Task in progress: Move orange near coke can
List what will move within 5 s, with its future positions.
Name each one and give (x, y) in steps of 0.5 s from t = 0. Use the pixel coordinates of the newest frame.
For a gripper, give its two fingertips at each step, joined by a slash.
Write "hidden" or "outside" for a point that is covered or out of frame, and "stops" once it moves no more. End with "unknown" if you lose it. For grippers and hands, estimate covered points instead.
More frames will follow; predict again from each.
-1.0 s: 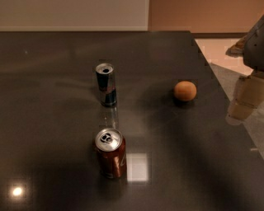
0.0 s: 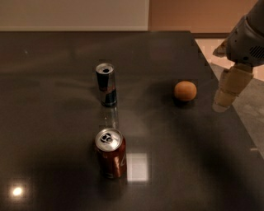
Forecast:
orange: (185, 91) (185, 91) (185, 91) (185, 91) (184, 92) (183, 93) (181, 94) (176, 103) (169, 116) (161, 134) (155, 145)
robot gripper: (219, 109)/(214, 54) (208, 109)/(205, 60) (199, 113)/(197, 68) (194, 113)/(193, 72) (190, 111)/(189, 76) (187, 107)/(186, 81) (183, 103)/(183, 85) (179, 113)/(175, 92) (174, 129)/(167, 105) (166, 147)/(159, 121) (160, 159)/(152, 131)

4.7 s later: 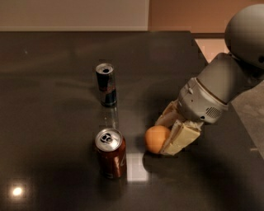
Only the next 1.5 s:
orange: (158, 140) (153, 148) (148, 151) (146, 152)
robot gripper: (164, 153)/(156, 126) (158, 162)/(150, 134) (153, 165)/(146, 137) (150, 166)/(143, 137)

